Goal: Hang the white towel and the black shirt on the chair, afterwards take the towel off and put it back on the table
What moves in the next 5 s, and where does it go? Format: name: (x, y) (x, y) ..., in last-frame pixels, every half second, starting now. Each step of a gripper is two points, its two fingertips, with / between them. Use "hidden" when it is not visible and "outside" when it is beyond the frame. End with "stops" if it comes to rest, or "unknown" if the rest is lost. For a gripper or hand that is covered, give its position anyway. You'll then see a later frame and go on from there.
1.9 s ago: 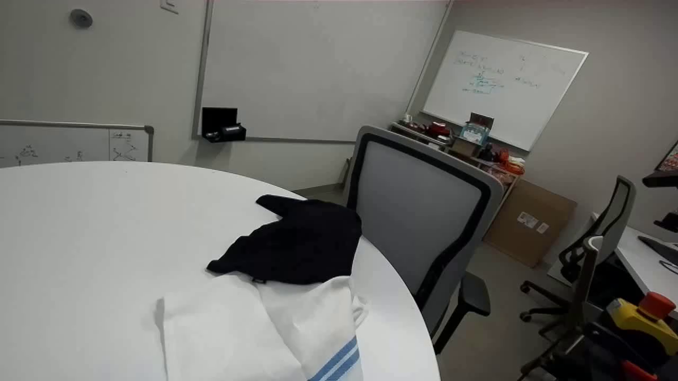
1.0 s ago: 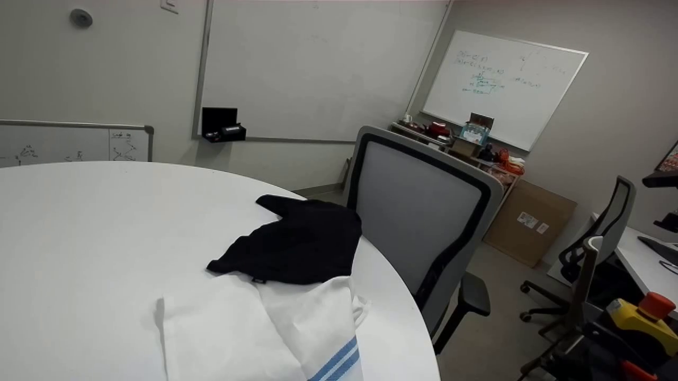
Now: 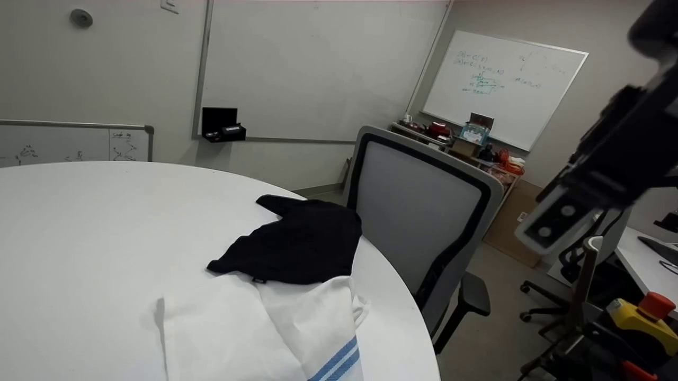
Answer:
white towel with blue stripes: (267, 344) (267, 344) (267, 344) (267, 344) (267, 344) (267, 344) (267, 344) (264, 341) (289, 315) (327, 255) (373, 161)
gripper: (544, 209)/(528, 240) (475, 259)/(434, 293) (420, 318)/(368, 368) outside outside outside outside outside (316, 318)/(309, 323) (375, 166)/(369, 167) (448, 5)/(442, 0)

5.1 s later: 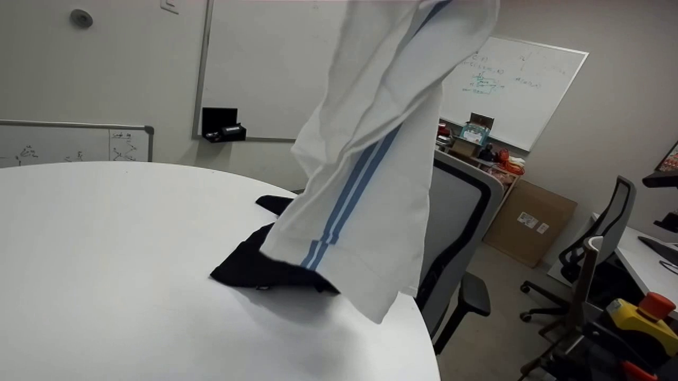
white towel with blue stripes: (379, 148) (437, 112) (472, 113) (494, 123) (496, 149) (485, 151) (475, 143) (461, 138) (462, 141) (460, 153) (443, 179)
gripper: outside outside outside (559, 15)/(555, 11) (548, 59)/(544, 56) (532, 68)/(528, 65) (511, 58)/(507, 55) (501, 58)/(498, 55) (512, 70)/(509, 68) (521, 95)/(514, 91) (532, 101)/(508, 87)

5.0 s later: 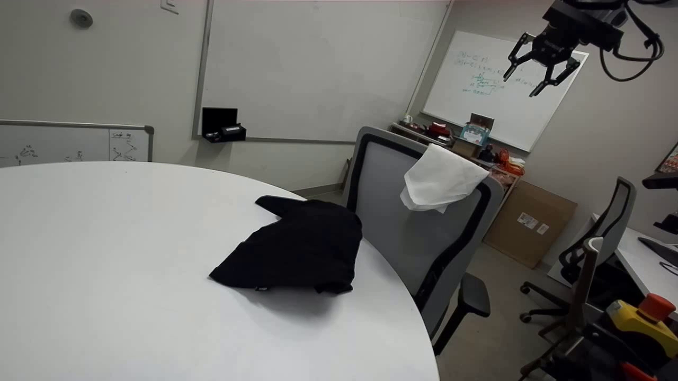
gripper: (532, 101)/(508, 87) (521, 88)/(484, 69) (501, 83)/(457, 60) (467, 128)/(420, 113) (423, 143)/(383, 142) (383, 159)/(344, 167) (363, 157)/(329, 168) (357, 168)/(324, 181) (324, 192)/(295, 211) (293, 197)/(273, 221) (273, 222)/(255, 251)

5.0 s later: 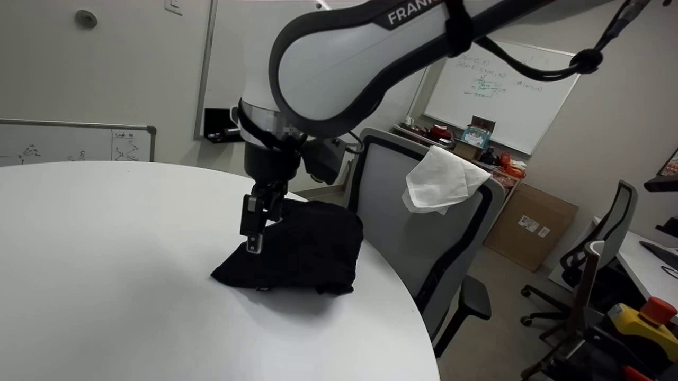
black shirt: (299, 248) (299, 248) (299, 248) (299, 248) (300, 248) (297, 234) (292, 215) (292, 186) (297, 147) (330, 122) (377, 109)
gripper: (273, 222)/(255, 251) (260, 241)/(241, 274) (258, 246)/(239, 279) (256, 262)/(244, 284) (249, 270)/(248, 272) (239, 241)/(239, 241) (233, 155)/(233, 155) (268, 70)/(267, 70) outside outside outside

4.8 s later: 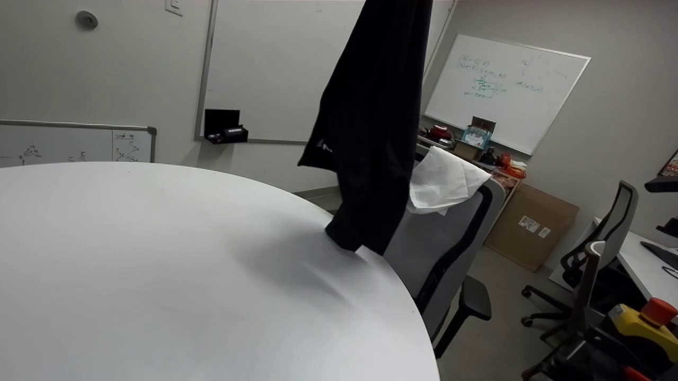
black shirt: (372, 112) (385, 104) (405, 109) (419, 115) (427, 131) (424, 150) (412, 164) (404, 170) stops
gripper: outside outside outside outside (530, 12)/(530, 12) (526, 73)/(526, 73) (532, 98)/(518, 93) (507, 89)/(477, 78) (462, 101)/(430, 88) (477, 114)/(447, 104) (496, 133)/(470, 130)

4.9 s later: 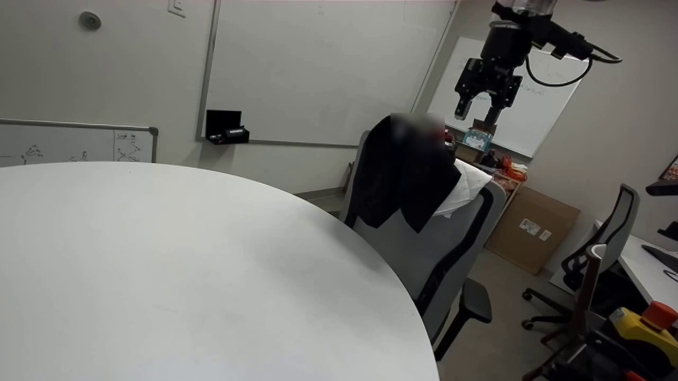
gripper: (486, 126)/(459, 120) (518, 144)/(494, 149) (504, 157)/(487, 170) (493, 167)/(481, 181) (491, 160)/(483, 171) (490, 165)/(486, 175) (488, 174)/(485, 181) stops

